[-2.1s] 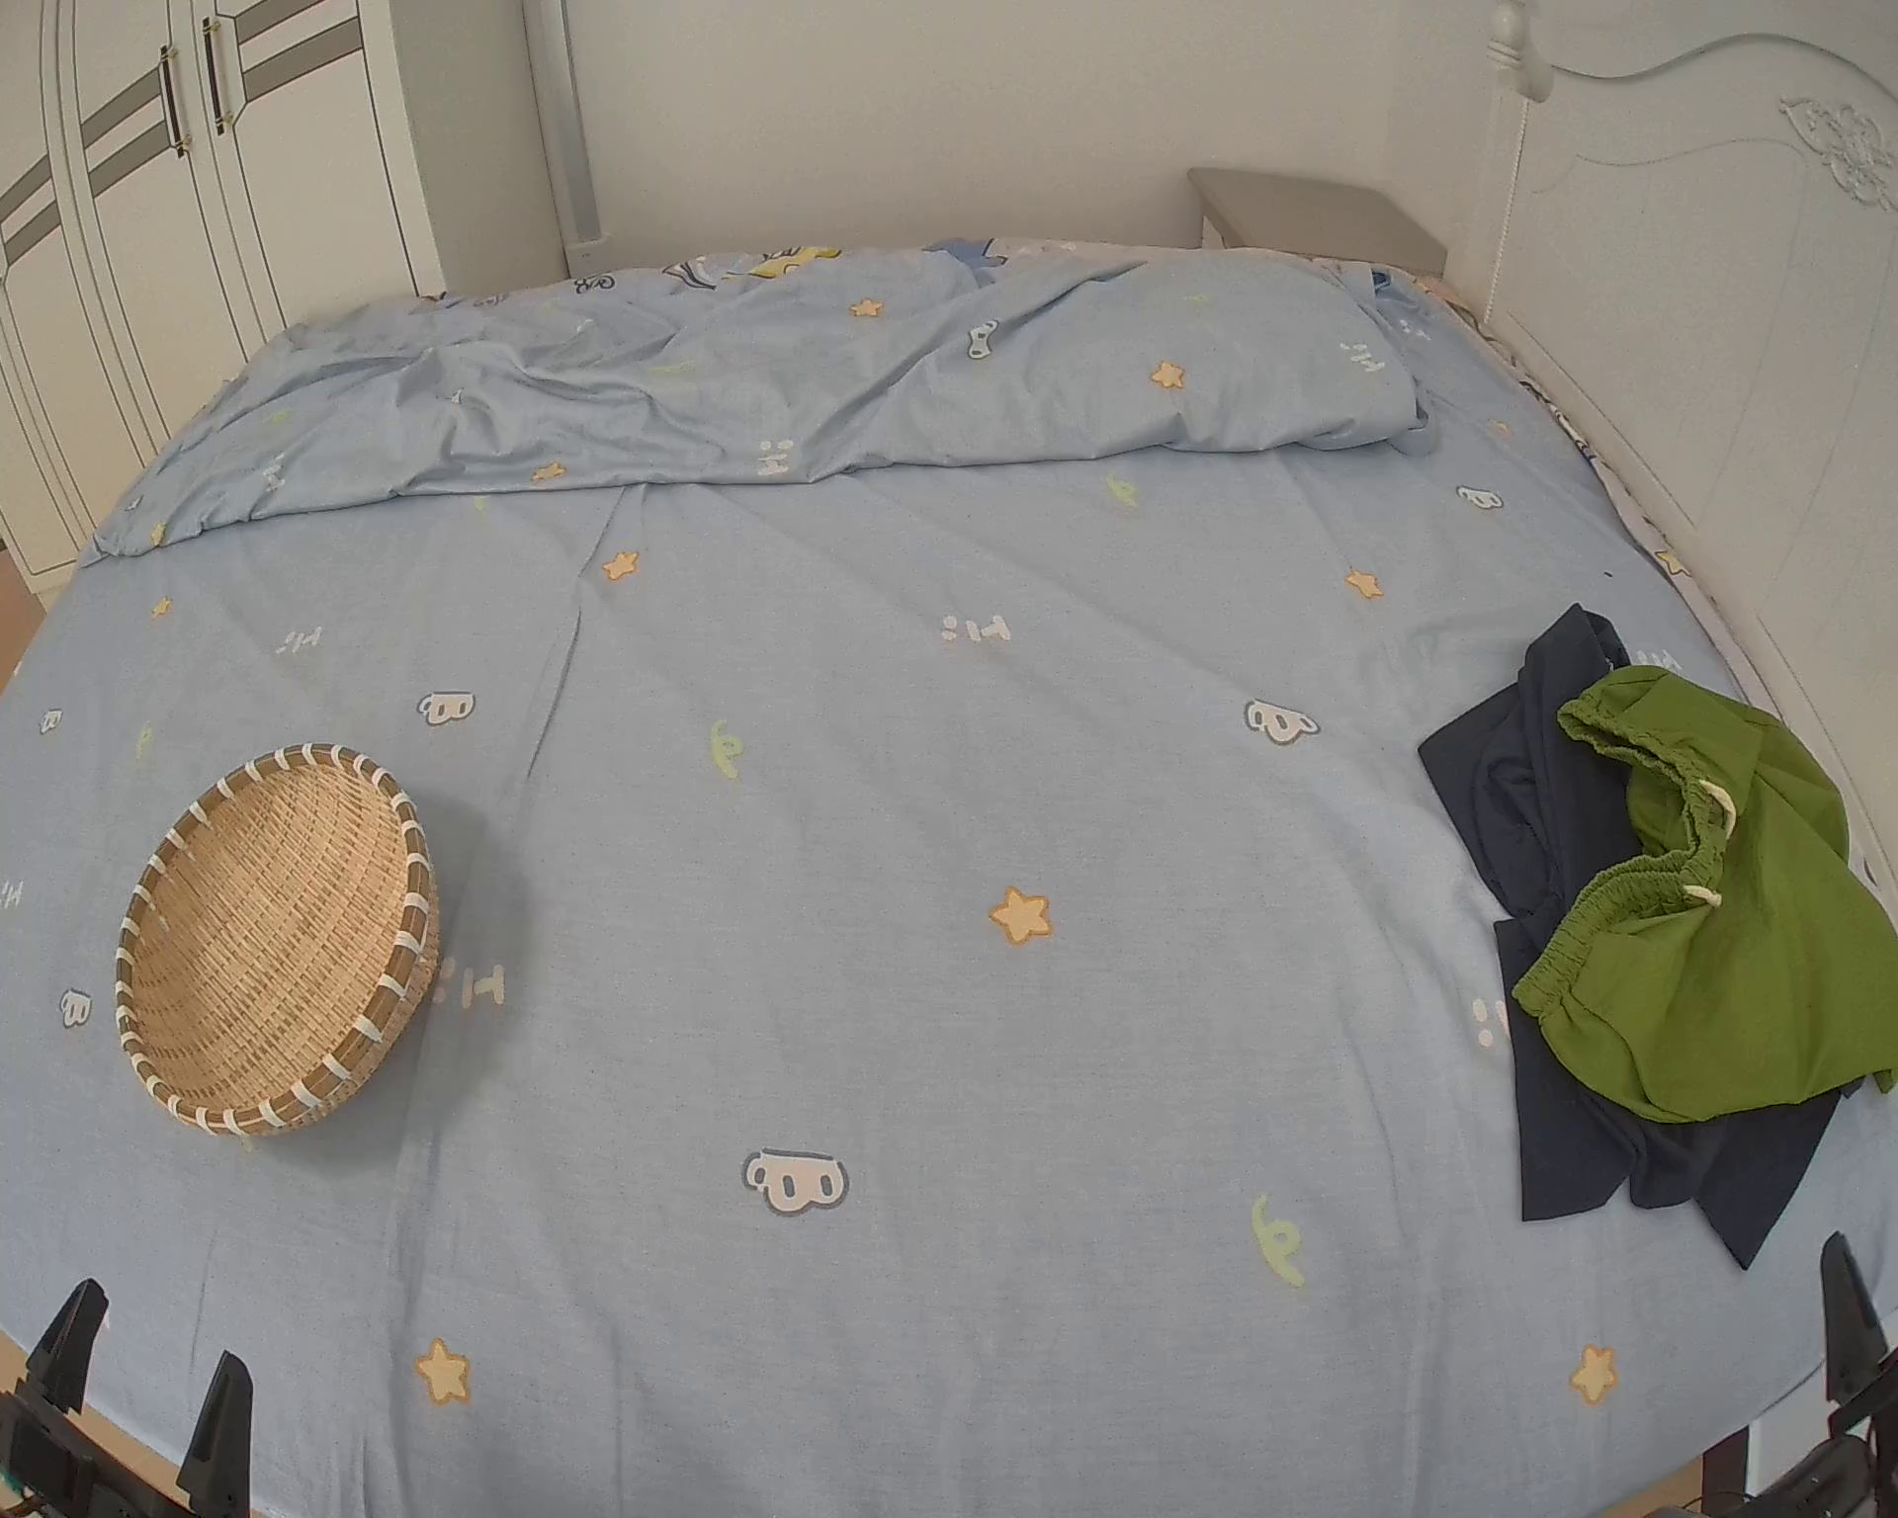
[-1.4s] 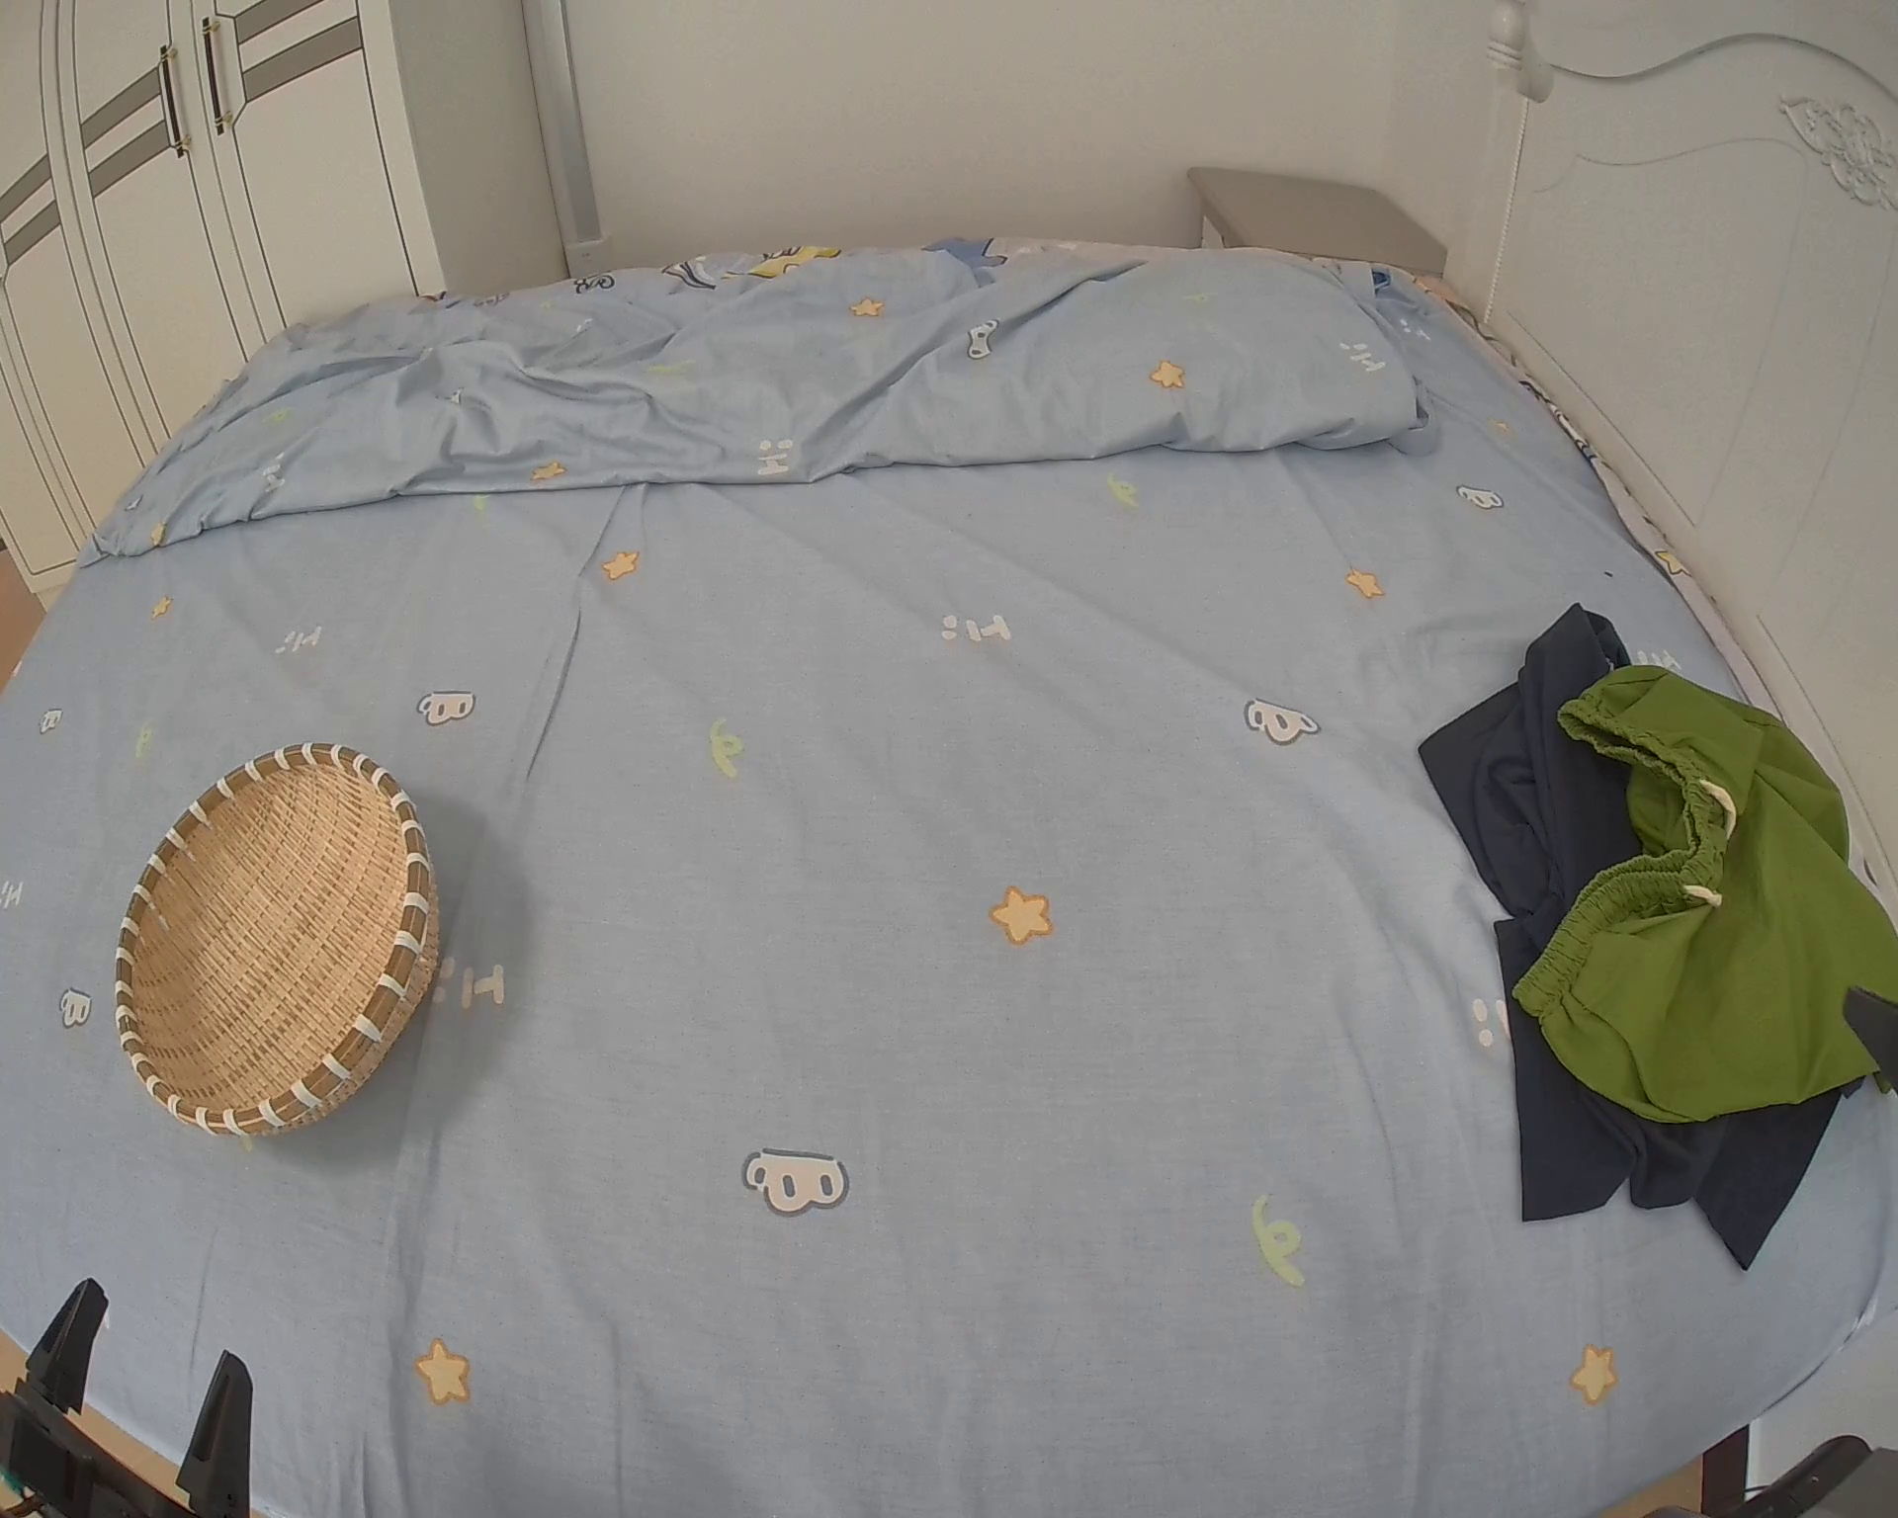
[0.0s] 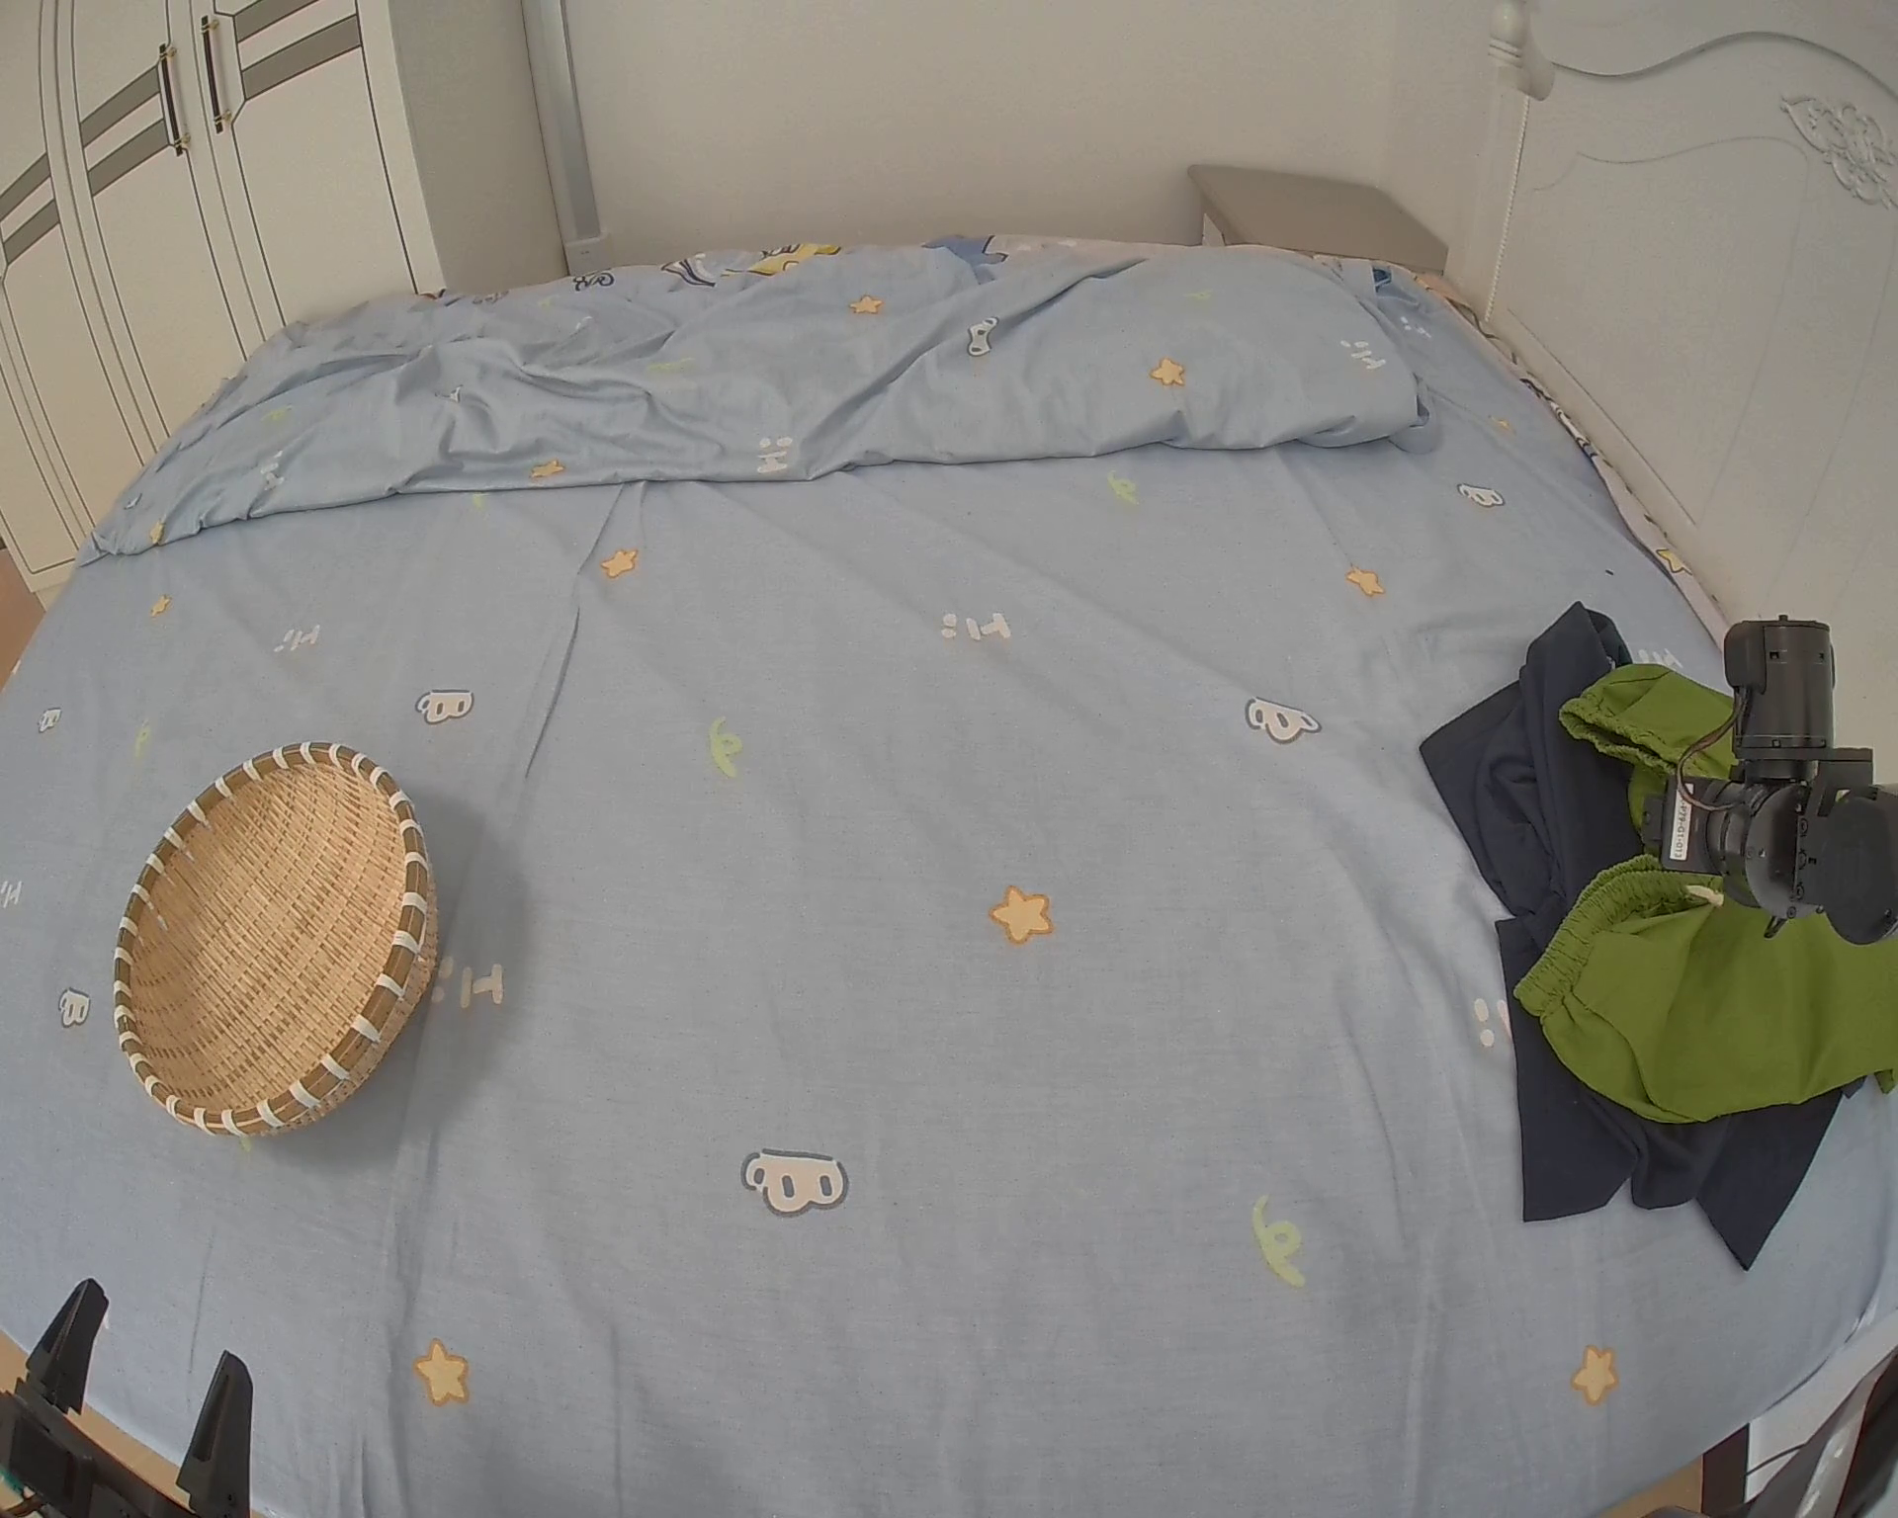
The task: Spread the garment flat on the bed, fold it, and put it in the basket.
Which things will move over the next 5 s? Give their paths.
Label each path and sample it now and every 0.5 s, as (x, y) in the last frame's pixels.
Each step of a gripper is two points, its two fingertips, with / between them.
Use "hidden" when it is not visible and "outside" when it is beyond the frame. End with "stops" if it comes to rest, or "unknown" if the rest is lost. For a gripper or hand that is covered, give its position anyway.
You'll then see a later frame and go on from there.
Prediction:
green drawstring shorts: (1720, 913) (1719, 915) (1718, 917) (1703, 917) (1631, 906) (1427, 975) (1163, 1017) (1104, 1047) (1094, 1056) stops
robot's left gripper: (91, 1274)/(224, 1350) (90, 1274)/(224, 1350) (91, 1274)/(224, 1350) (91, 1274)/(224, 1350) (91, 1274)/(224, 1350) (91, 1274)/(224, 1350) (91, 1274)/(224, 1350) (90, 1274)/(224, 1350) (91, 1274)/(225, 1351) (90, 1274)/(224, 1351) outside/(65, 1228)
robot's right gripper: (1647, 816)/(1768, 822) (1638, 805)/(1756, 812) (1678, 813)/(1692, 813) (1645, 805)/(1659, 806) (1540, 651)/(1554, 661) (1292, 688)/(1312, 702) (902, 627)/(927, 642) (700, 718)/(852, 775) (692, 812)/(901, 863) (827, 819)/(1030, 860) (1154, 709)/(1293, 813)

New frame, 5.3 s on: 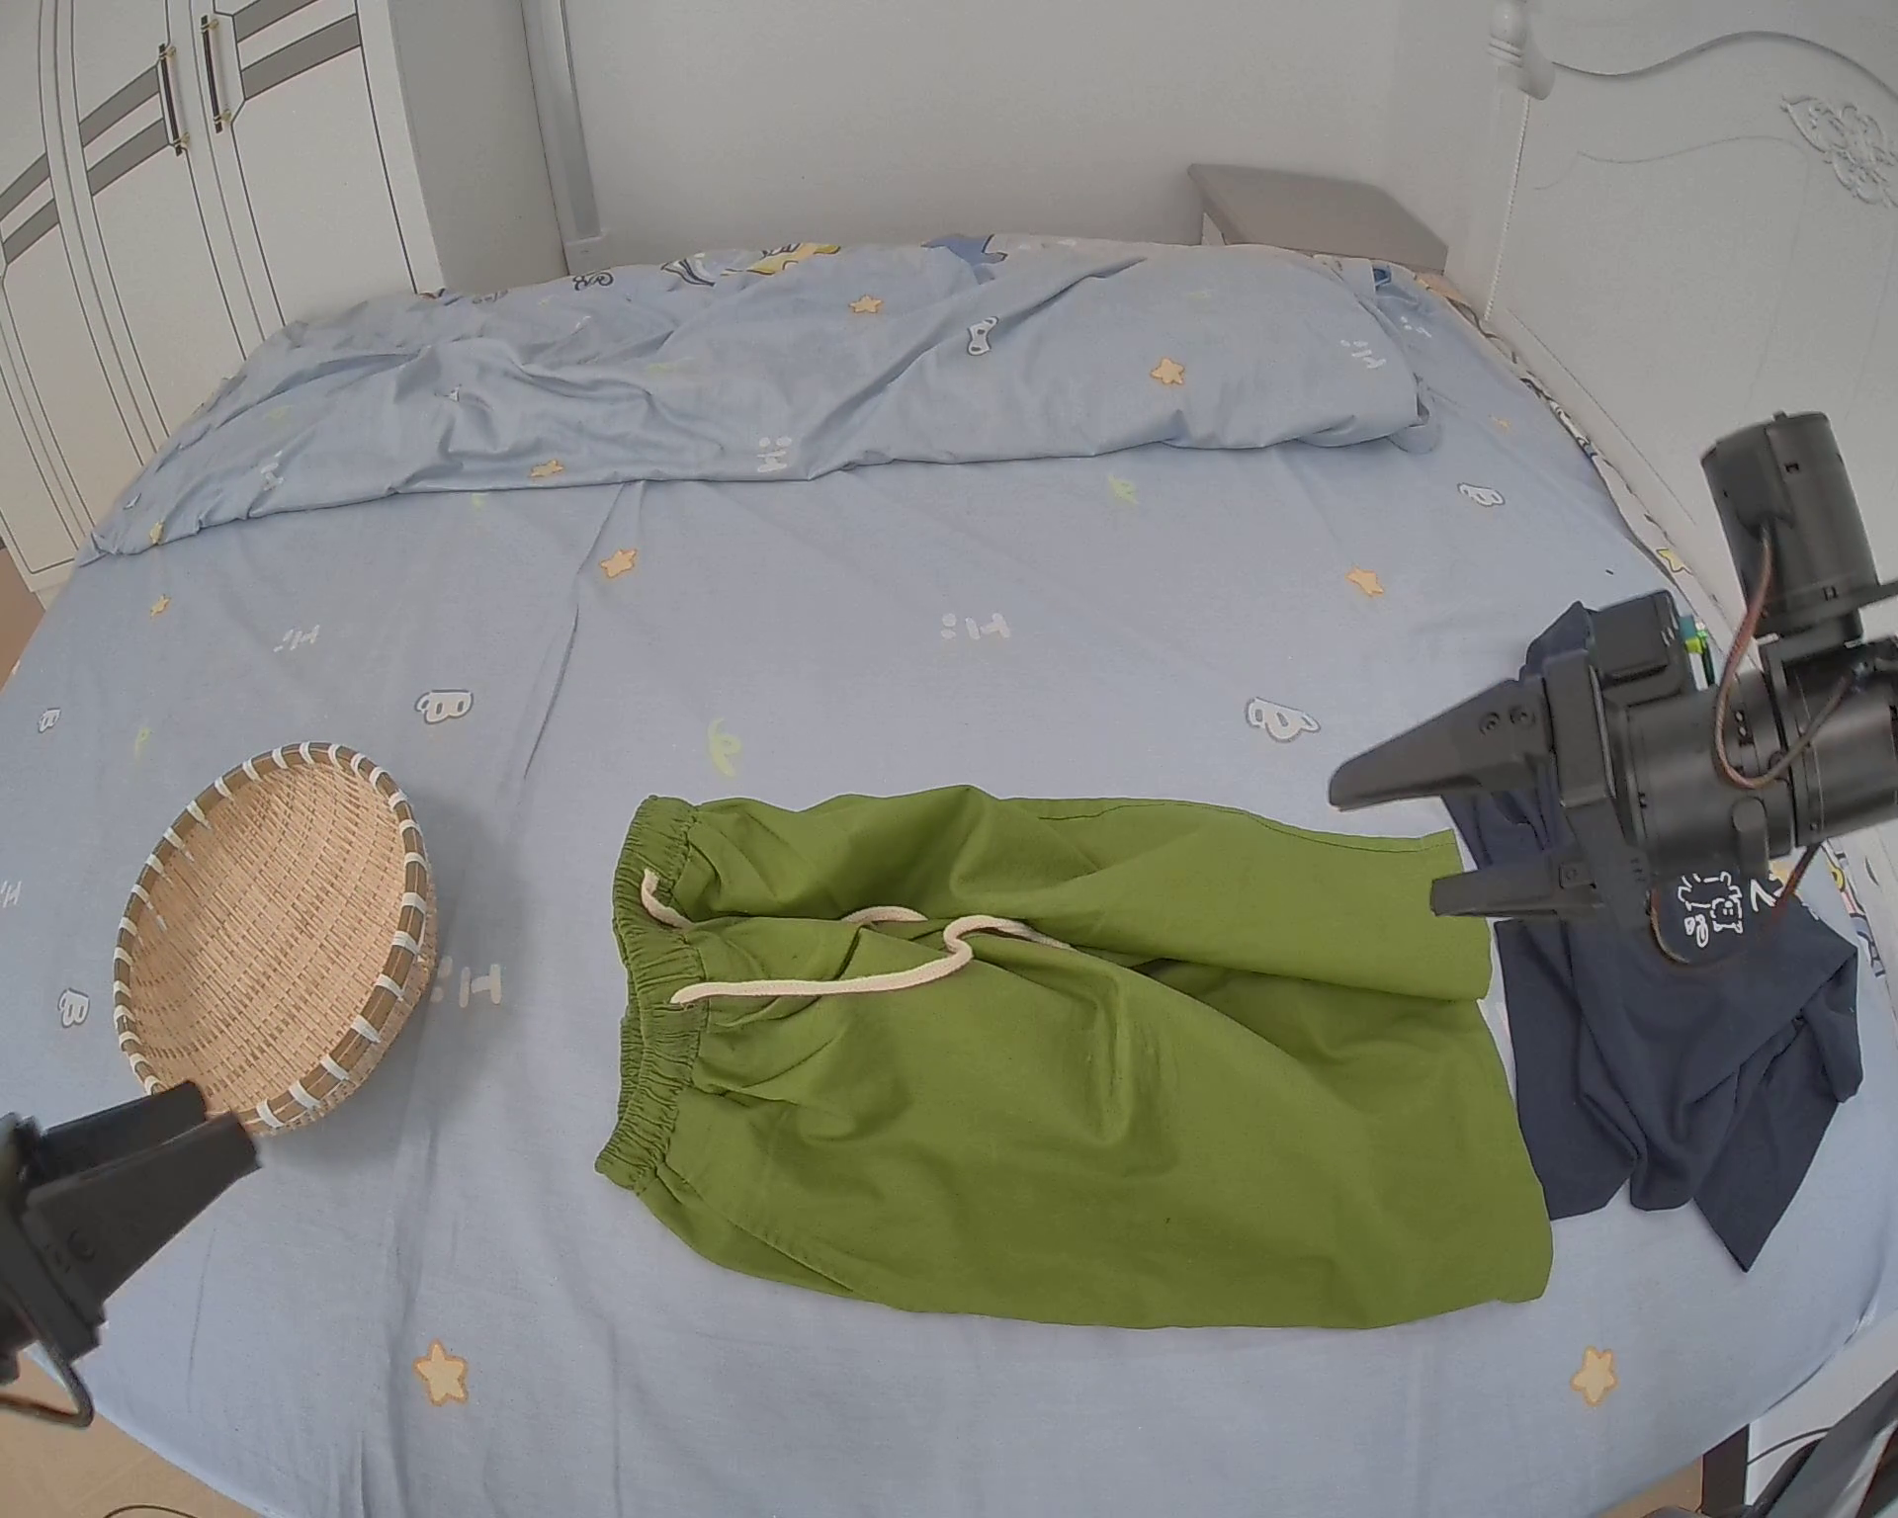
green drawstring shorts: (1085, 1059) (1085, 1059) (1085, 1059) (1086, 1059) (1088, 1059) (1047, 1082) (1011, 1127) stops
robot's left gripper: (188, 1076)/(224, 1114) (490, 1136)/(562, 1116) (569, 1156)/(642, 1132) (604, 1150)/(676, 1125) (651, 1141)/(658, 1138) (580, 1259)/(586, 1256) (487, 1306)/(493, 1302) stops
robot's right gripper: (1327, 797)/(1425, 896) (1446, 886)/(1514, 972) (1497, 901)/(1554, 983) (1500, 903)/(1557, 984) (1495, 901)/(1552, 980) (1491, 931)/(1549, 1007) (1496, 1113)/(1566, 1147) (1479, 1295)/(1557, 1288) (1425, 1331)/(1496, 1324) (1375, 1410)/(1441, 1390) (1375, 1389)/(1439, 1374)

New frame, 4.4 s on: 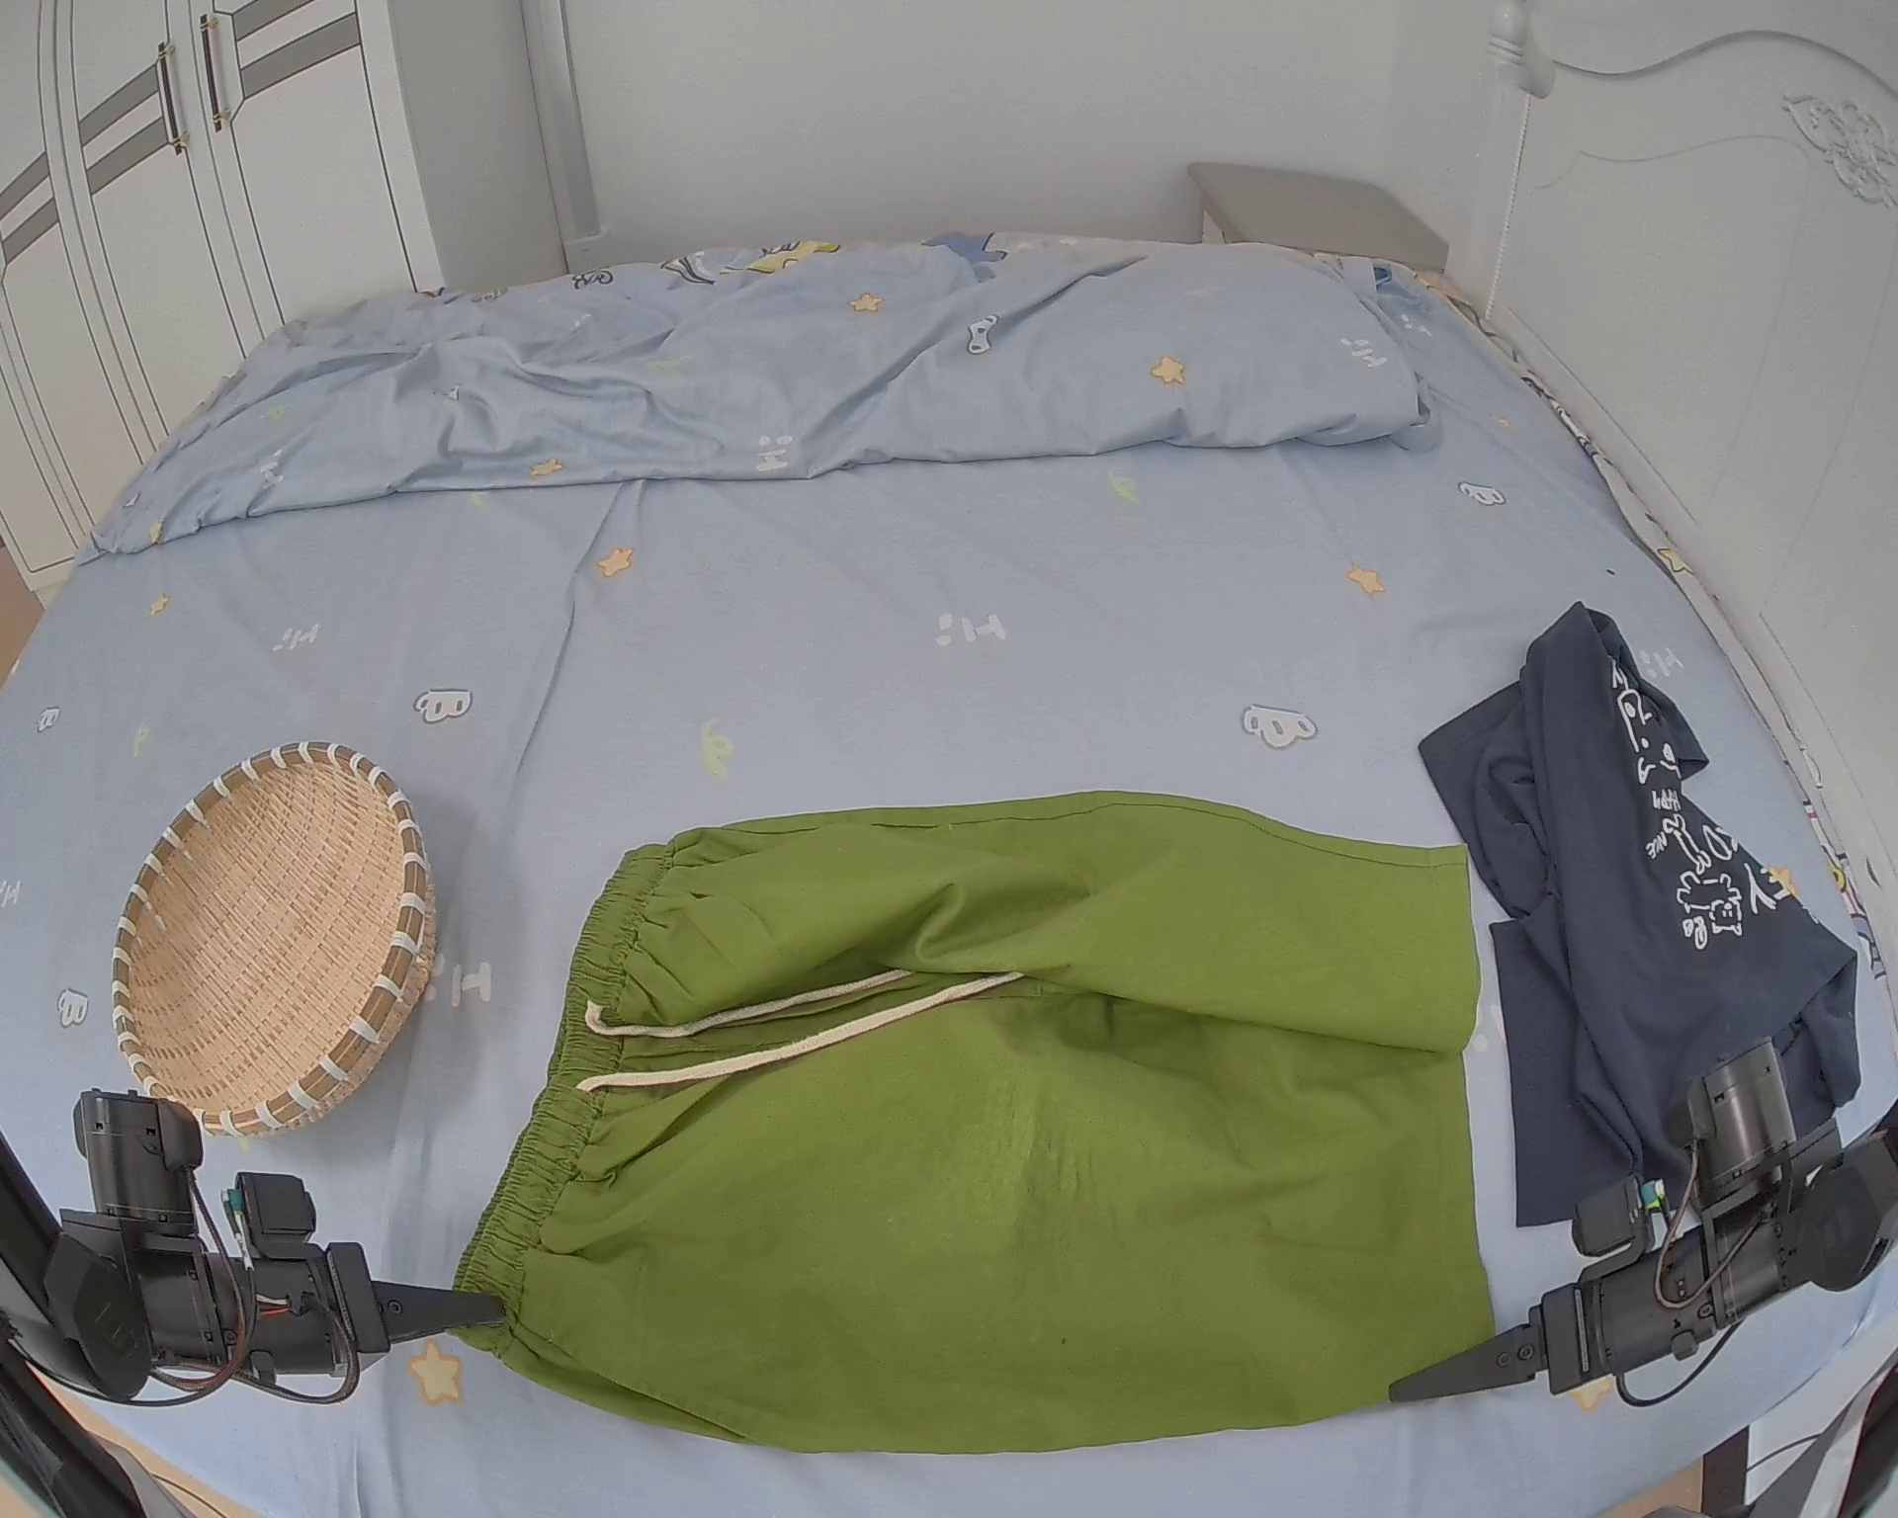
green drawstring shorts: (1002, 1130) (1000, 1130) (998, 1131) (995, 1136) (985, 1172) (974, 1205) stops
robot's left gripper: (482, 1298)/(487, 1294) (482, 1300)/(488, 1296) (482, 1301)/(487, 1298) (469, 1296)/(474, 1292) (467, 1389)/(473, 1386) (440, 1445)/(448, 1445) (429, 1462)/(488, 1457) (390, 1405)/(464, 1388) (395, 974)/(469, 924) (524, 849)/(633, 788) (549, 904)/(650, 842)
robot's right gripper: (1387, 1394)/(1452, 1377) (1372, 1393)/(1436, 1376) (1377, 1386)/(1441, 1373) (1431, 1365)/(1437, 1364) (1450, 1416)/(1455, 1415) (1457, 1451)/(1462, 1450) (1426, 1464)/(1486, 1450) (1462, 1361)/(1524, 1338) (1524, 891)/(1579, 888) (1434, 762)/(1504, 770) (1412, 784)/(1484, 791)

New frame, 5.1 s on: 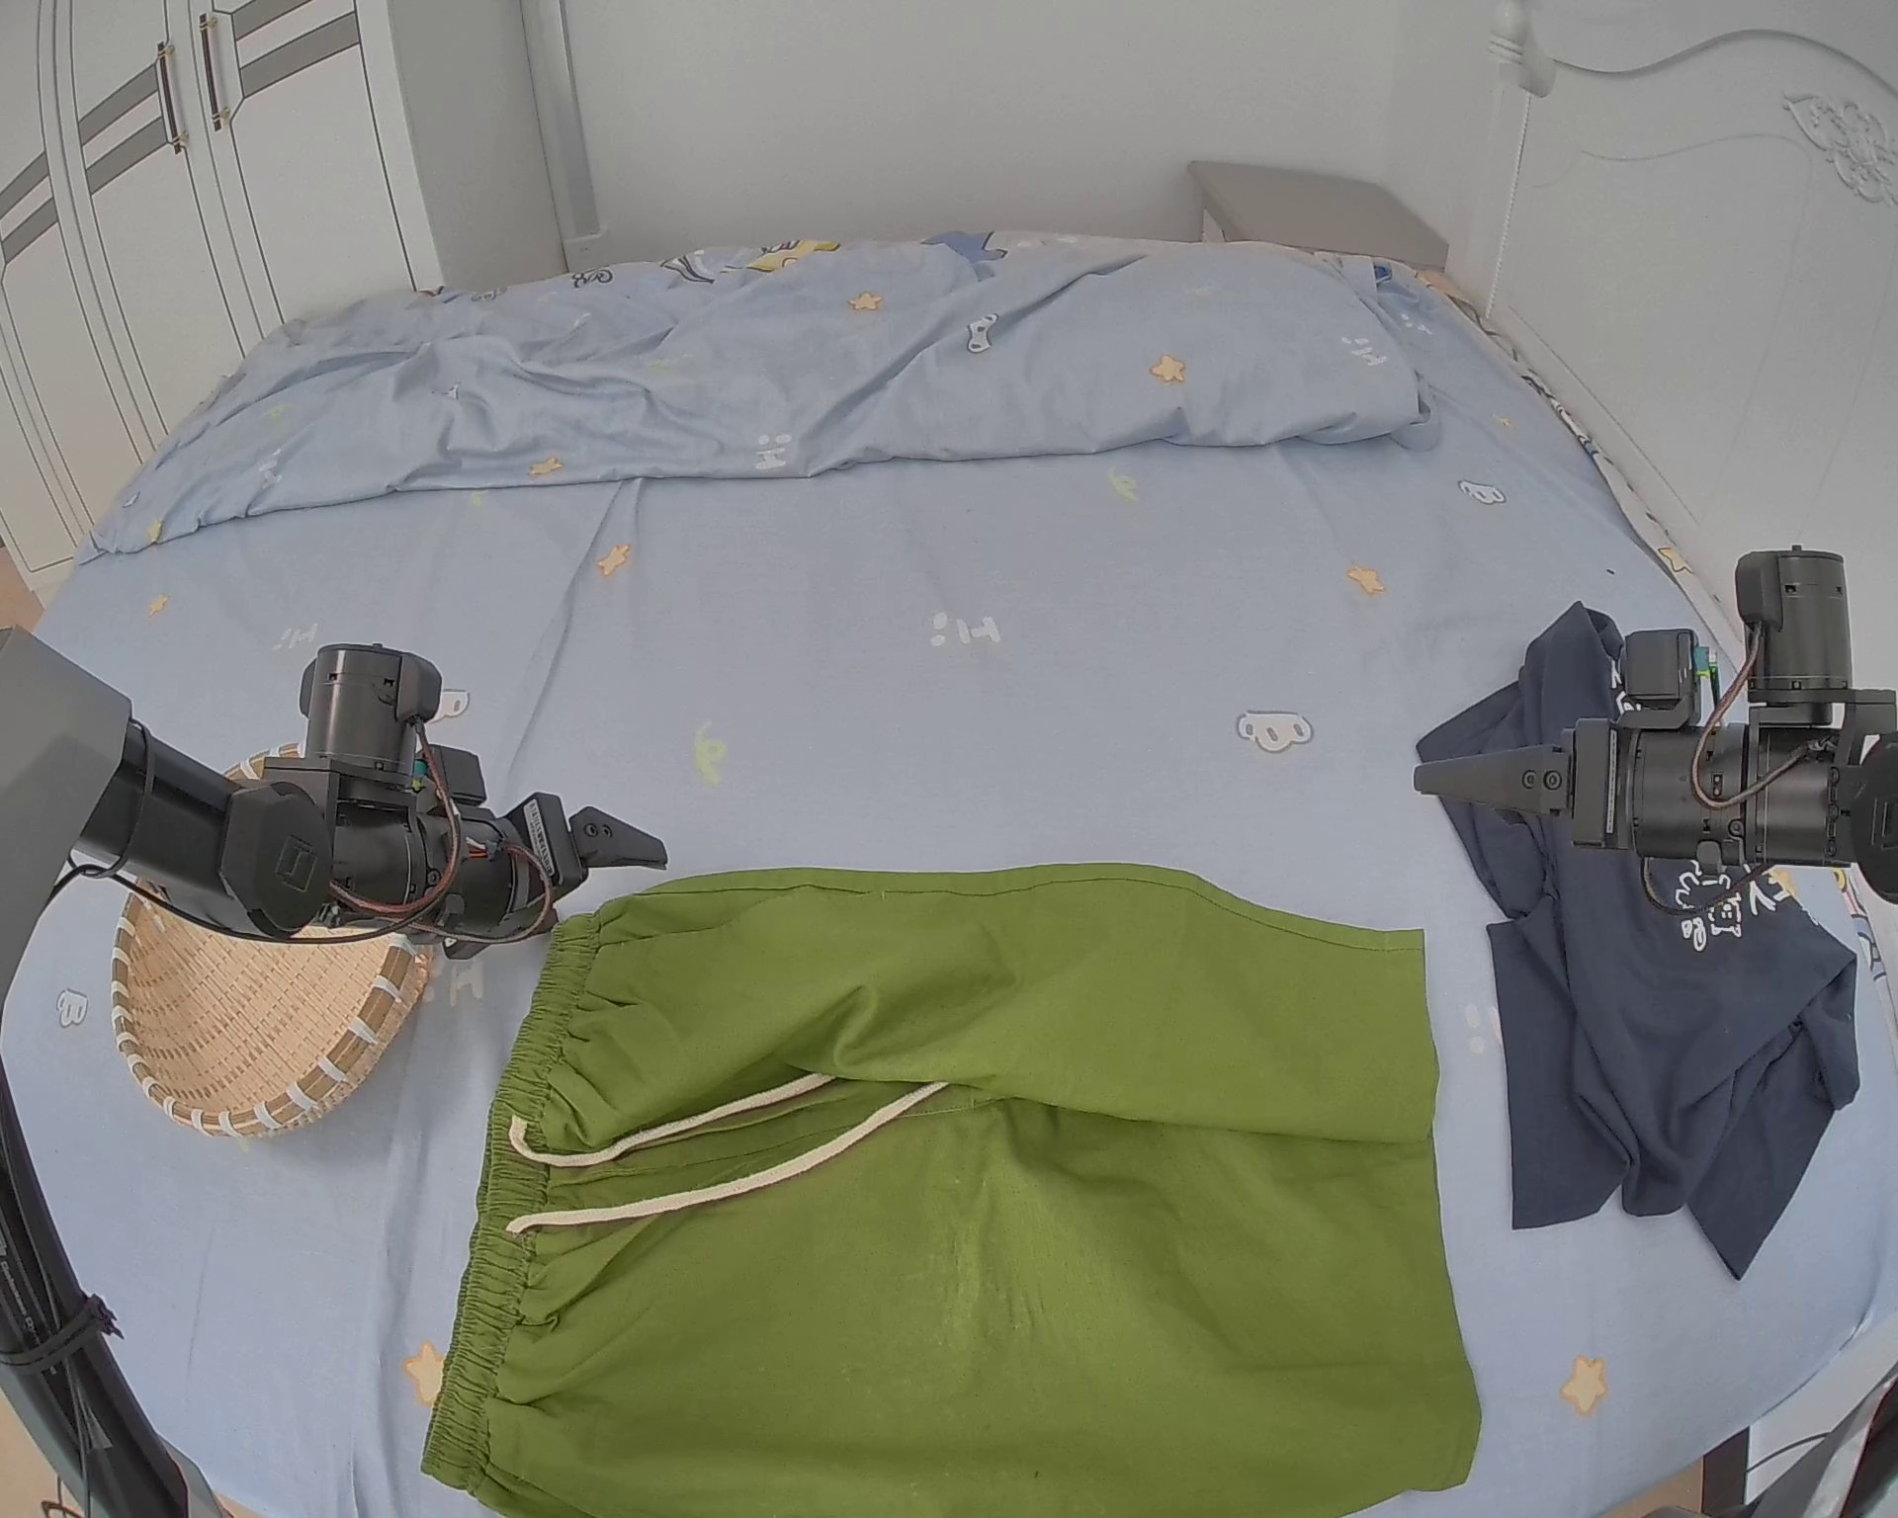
green drawstring shorts: (967, 1213) (967, 1213) (967, 1213) (964, 1207) (964, 1207) (964, 1207) (964, 1207) (969, 1162) (966, 1128) (967, 1118) (973, 1138)
robot's left gripper: (547, 909)/(647, 846) (580, 916)/(635, 881) (591, 900)/(598, 895) (575, 886)/(583, 881) (575, 885)/(582, 879) (574, 883)/(582, 878) (573, 883)/(581, 878) (555, 859)/(562, 853) (510, 799)/(517, 793) stops
robot's right gripper: (1411, 786)/(1483, 793) (1411, 788)/(1483, 795) (1413, 796)/(1486, 805) (1377, 893)/(1457, 899) (1340, 915)/(1423, 918) (1314, 932)/(1394, 933) (1365, 924)/(1372, 924) (1375, 776)/(1382, 777) (1354, 650)/(1361, 651) (1374, 678)/(1382, 679) (1448, 789)/(1455, 787)

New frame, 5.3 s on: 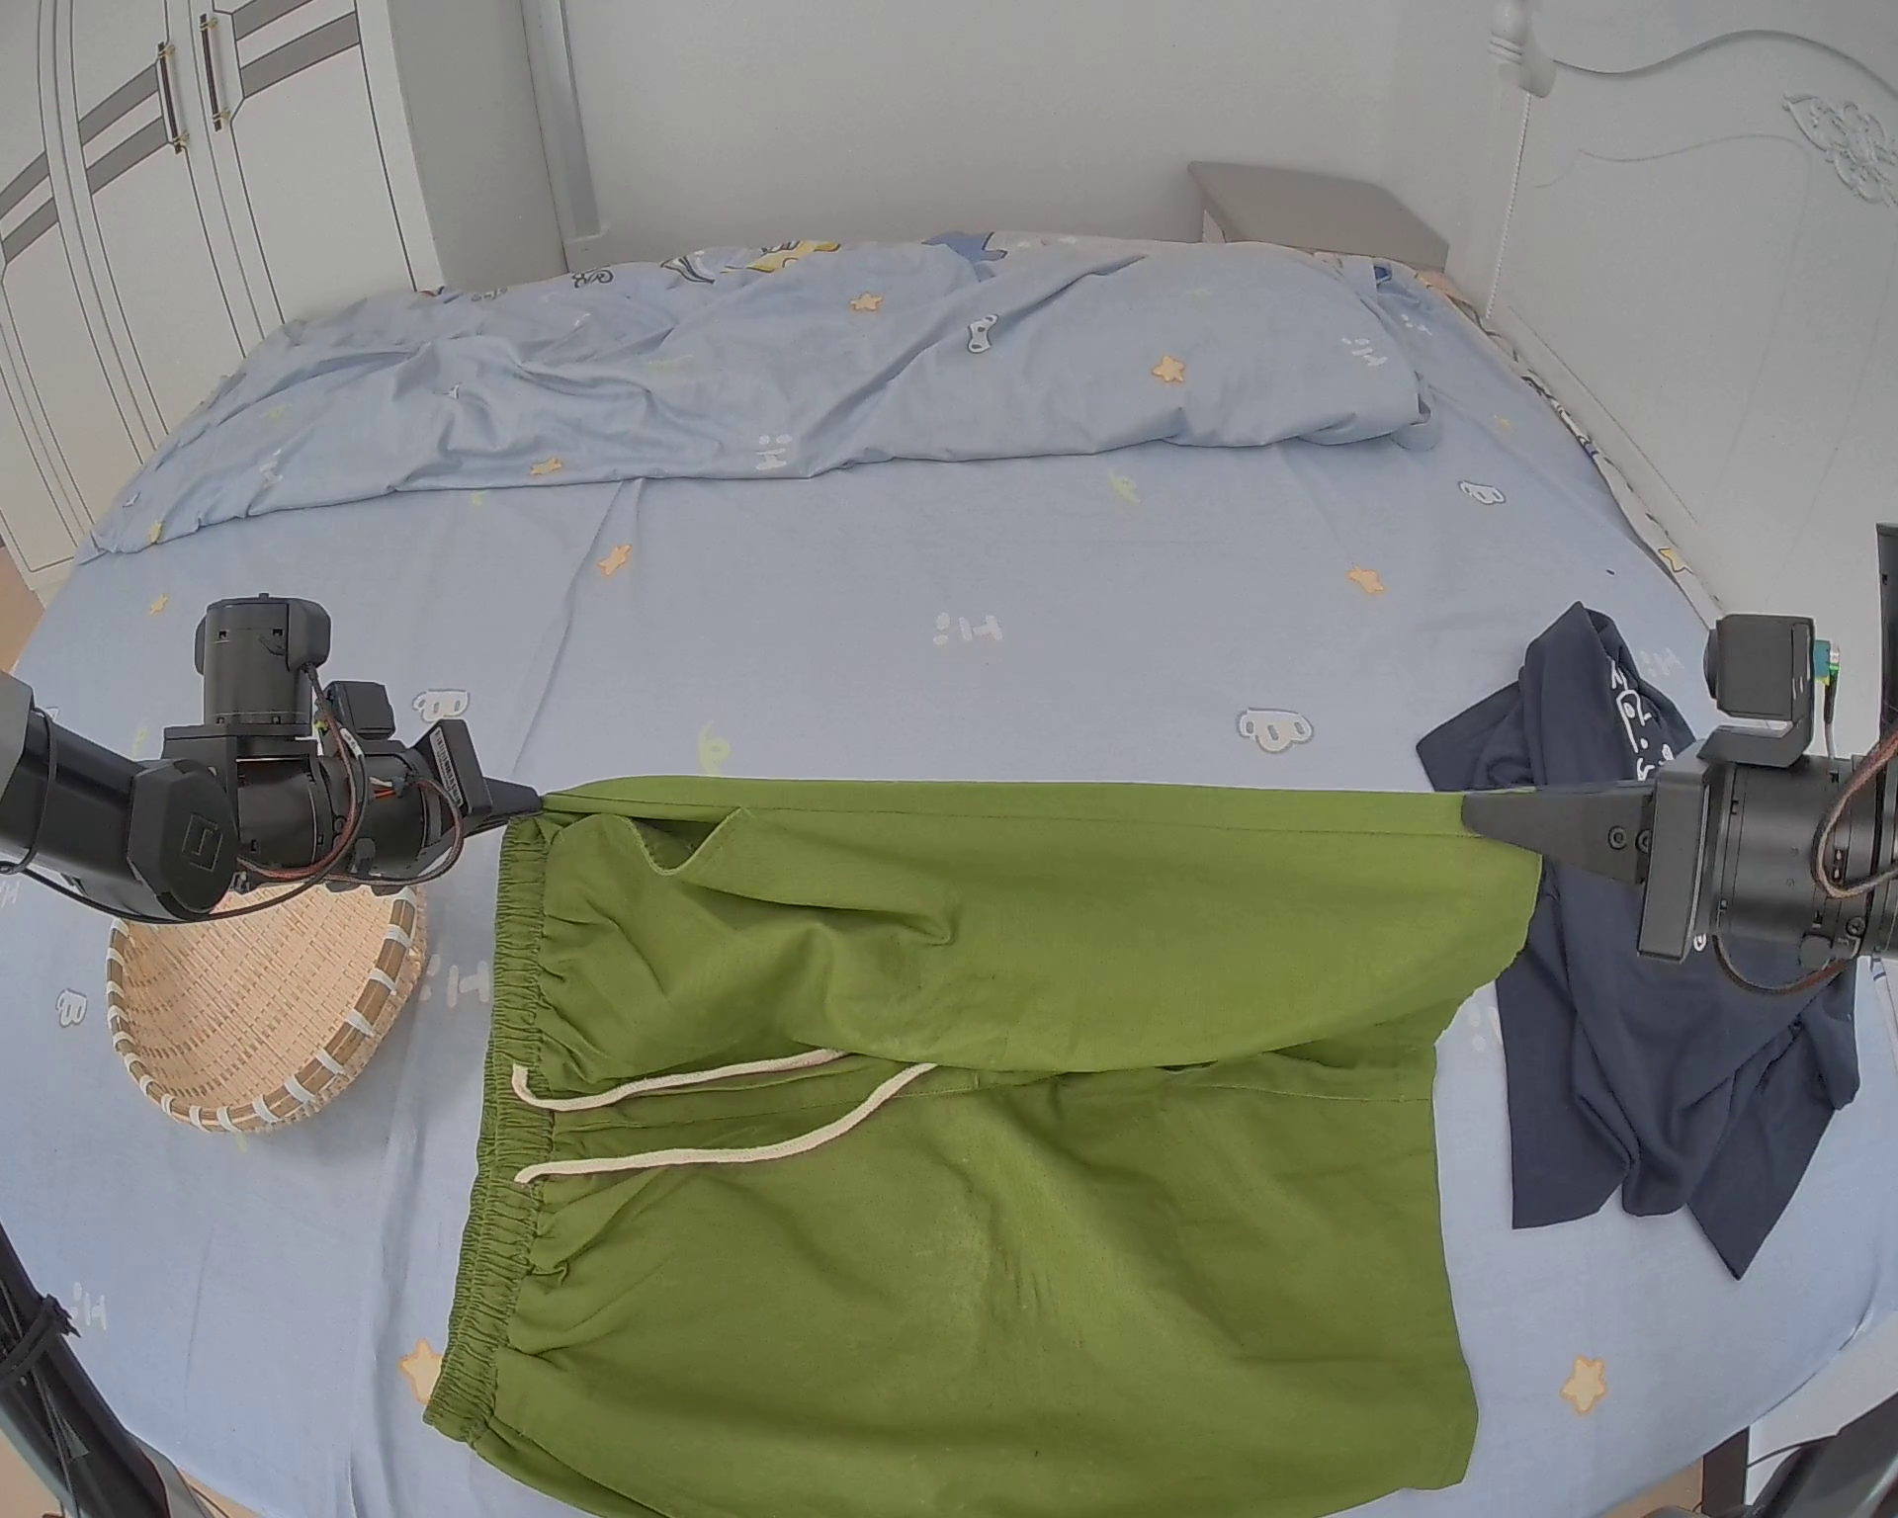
green drawstring shorts: (976, 1150) (968, 1118) (961, 1085) (948, 1082) (956, 1111) stops
robot's left gripper: (512, 798)/(520, 793) (510, 787)/(518, 782) (503, 768)/(510, 763) (481, 750)/(488, 744) (459, 774)/(532, 719) (468, 769)/(556, 703) (496, 934)/(547, 891) (482, 1285)/(490, 1281) (402, 1362)/(485, 1336) (445, 1337)/(522, 1320) (472, 1344)/(517, 1335)
robot's right gripper: (1464, 811)/(1472, 807) (1442, 737)/(1449, 736) (1339, 614)/(1347, 614) (1305, 622)/(1313, 622) (1266, 634)/(1332, 638) (1270, 622)/(1364, 644) (1360, 842)/(1455, 871) (1407, 1105)/(1500, 1104) (1418, 1182)/(1508, 1166) stops

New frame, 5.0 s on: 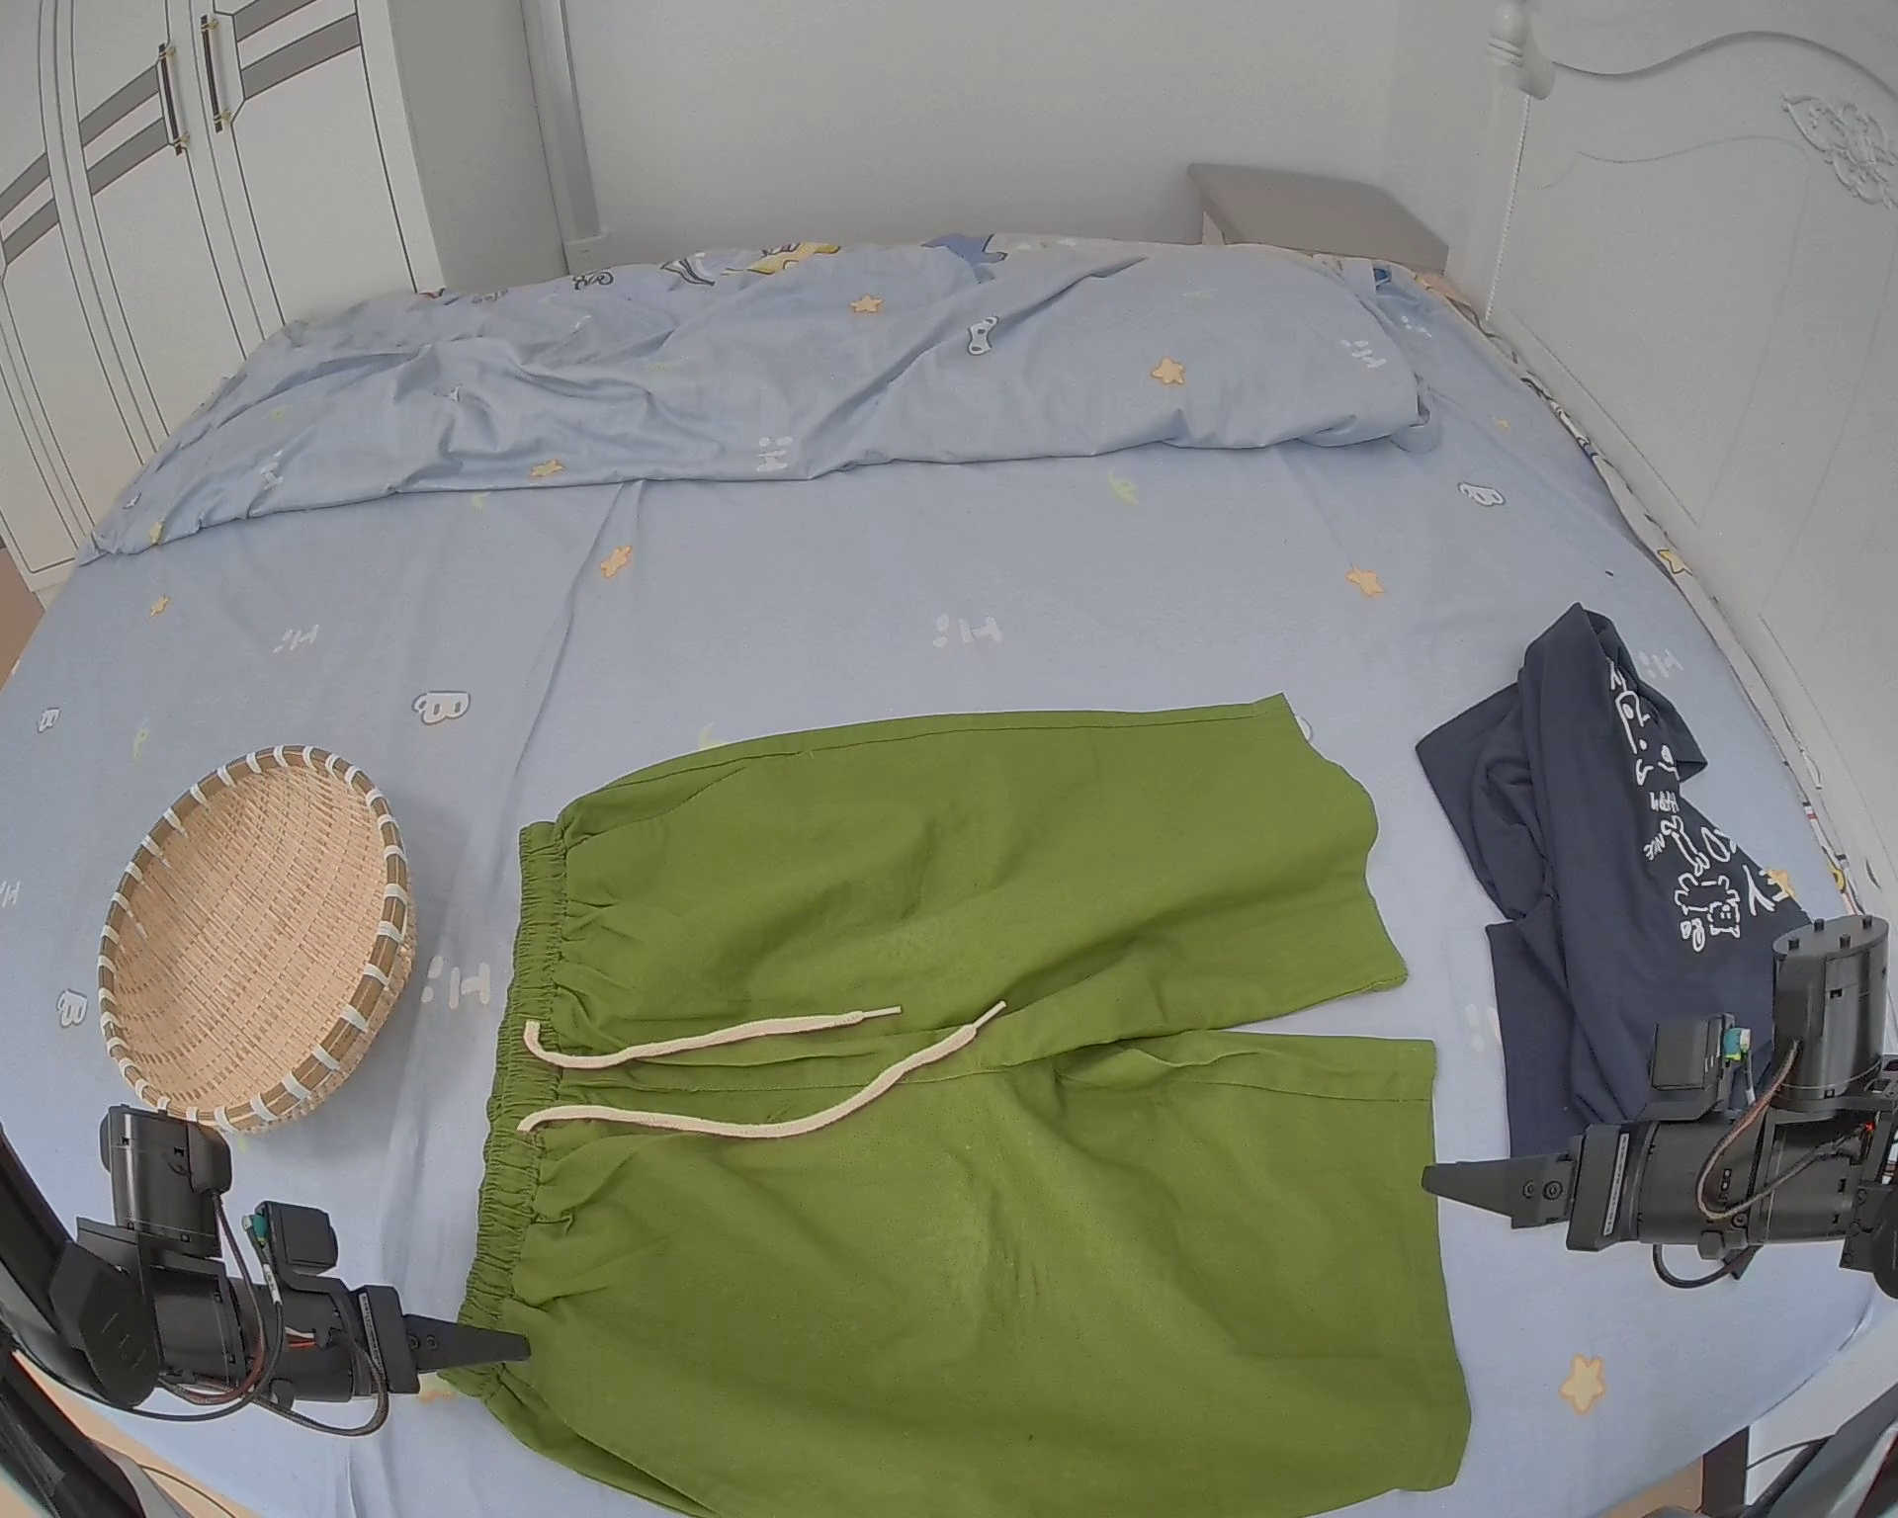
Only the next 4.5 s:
green drawstring shorts: (958, 1118) (955, 1124) (955, 1124) (955, 1124) (955, 1124) (955, 1126) (956, 1123) (958, 1107) (961, 1091) (963, 979)
robot's left gripper: (472, 1344)/(517, 1335) (460, 1367)/(467, 1364) (451, 1362)/(459, 1360) (452, 1355)/(459, 1353) (452, 1355)/(460, 1353) (452, 1358)/(460, 1356) (450, 1364)/(458, 1362) (451, 1428)/(459, 1428) (416, 1320)/(423, 1316) (379, 1027)/(386, 1018)
robot's right gripper: (1418, 1181)/(1508, 1164) (1422, 1275)/(1514, 1250) (1415, 1421)/(1498, 1388) (1373, 1482)/(1452, 1445) (1337, 1511)/(1407, 1470) (1338, 1512)/(1394, 1478) (1397, 1508)/(1404, 1505) (1433, 1509)/(1439, 1506) (1467, 1310)/(1473, 1308) (1475, 881)/(1481, 885)

